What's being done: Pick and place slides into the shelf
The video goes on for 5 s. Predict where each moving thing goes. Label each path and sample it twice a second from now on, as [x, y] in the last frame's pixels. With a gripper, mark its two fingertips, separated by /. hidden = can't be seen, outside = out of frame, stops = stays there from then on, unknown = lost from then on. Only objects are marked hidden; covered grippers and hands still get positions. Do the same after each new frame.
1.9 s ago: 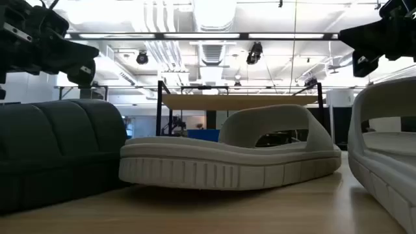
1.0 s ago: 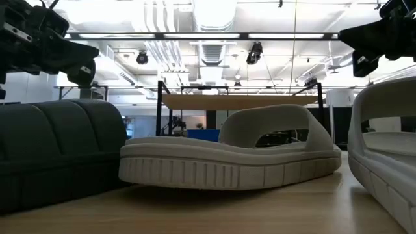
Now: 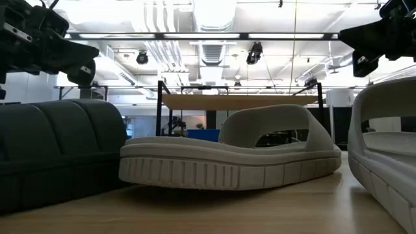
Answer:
robot's right gripper: [340, 36]/[340, 36] [341, 4]/[341, 4] outside outside outside [323, 21]/[329, 33] outside outside outside outside outside

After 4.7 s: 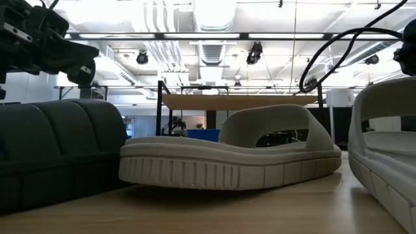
dark green slide: hidden hidden hidden [364, 57] [339, 23] [318, 20] [299, 35] [292, 56] [287, 65] [282, 71] [281, 75]
robot's right gripper: outside outside [404, 130]/[404, 130] [330, 38]/[330, 39] [310, 5]/[311, 5] [293, 0]/[293, 1] [274, 28]/[274, 29] [270, 49]/[270, 49] [267, 60]/[267, 60] [266, 65]/[269, 68] [256, 80]/[265, 87]

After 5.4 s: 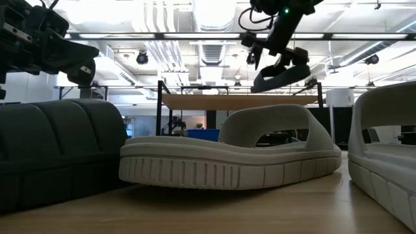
dark green slide: [281, 78] [277, 88] [276, 90] [276, 90] [276, 90] [279, 89] [282, 89] [291, 88] [300, 87] [294, 88] [294, 88]
robot's right gripper: [257, 70]/[269, 75] [271, 82]/[284, 82] [245, 62]/[251, 63] [233, 82]/[233, 82] [241, 100]/[241, 100] [257, 100]/[257, 100] [254, 98]/[254, 98] [261, 101]/[261, 101] [272, 97]/[272, 97] [258, 90]/[258, 90] [233, 55]/[233, 56]

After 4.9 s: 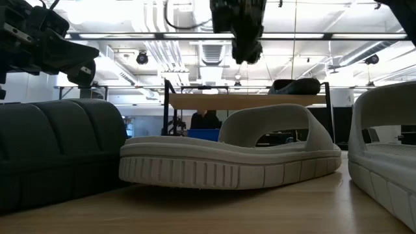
dark green slide: [64, 153] [64, 153] [64, 153] [66, 152] [72, 149] [87, 125] [139, 36] [189, 29] [221, 35] [231, 62] [240, 82]
robot's left gripper: [93, 53]/[93, 53] [93, 53]/[93, 53] [93, 53]/[93, 53] [93, 53]/[93, 53] [93, 53]/[93, 53] [93, 53]/[93, 53] [93, 52]/[93, 52] [93, 5]/[93, 5] outside outside [143, 6]/outside
robot's right gripper: [238, 61]/[238, 61] [173, 10]/[177, 35] [116, 28]/[135, 68] [61, 76]/[96, 118] outside/[30, 125] [34, 93]/[35, 94] [135, 5]/[136, 6] outside/[198, 0] [205, 33]/[206, 33] [216, 58]/[222, 63] [217, 79]/[229, 86]

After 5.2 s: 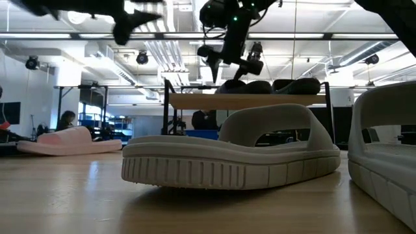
dark green slide: [294, 88] [294, 88] [294, 88] [294, 88] [295, 88] [298, 88] [298, 88] [298, 88] [307, 86] stops
dark green slide: [243, 88] [242, 89] [242, 89] [242, 89] [245, 89] [260, 88] [263, 88] [264, 88] [273, 87] stops
wooden shelf with black frame: [248, 118] [248, 118] [248, 118] [248, 118] [248, 118] [248, 118] [248, 118] [248, 118] [253, 118] stops
robot's left gripper: [162, 15]/[163, 2] [192, 34]/[196, 25] [207, 61]/[207, 60] [212, 89]/[212, 89] [219, 95]/[219, 95] [234, 91]/[234, 91] [225, 94]/[225, 94] [232, 98]/[232, 98] [241, 95]/[241, 95] [236, 89]/[236, 89] [235, 90]/[235, 90]
robot's right gripper: [216, 82]/[231, 87] [226, 61]/[240, 64] [252, 28]/[264, 32] [258, 27]/[270, 29] [262, 35]/[274, 35] [263, 38]/[274, 39] [265, 39]/[278, 40] [266, 41]/[278, 41] [273, 46]/[286, 45] [294, 72]/[306, 70] [292, 88]/[303, 86]

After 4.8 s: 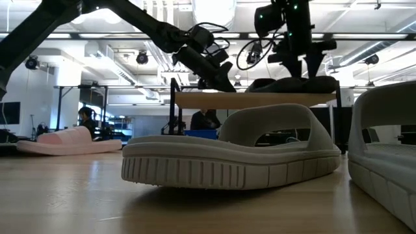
robot's left gripper: [235, 90]/[235, 90] [236, 90]/[236, 90] [236, 90]/[236, 90] [242, 91]/[242, 91] [245, 92]/[245, 92] [248, 85]/[248, 85] [241, 95]/[241, 95] [241, 88]/[241, 88] [236, 94]/[236, 94] stops
robot's right gripper: [298, 87]/[310, 84] [295, 89]/[304, 87] [291, 80]/[298, 79] [297, 61]/[305, 61] [294, 64]/[302, 64] [285, 70]/[292, 71] [286, 79]/[290, 80] [282, 87]/[282, 87] [267, 84]/[267, 84] [281, 71]/[281, 71] [312, 79]/[312, 79]

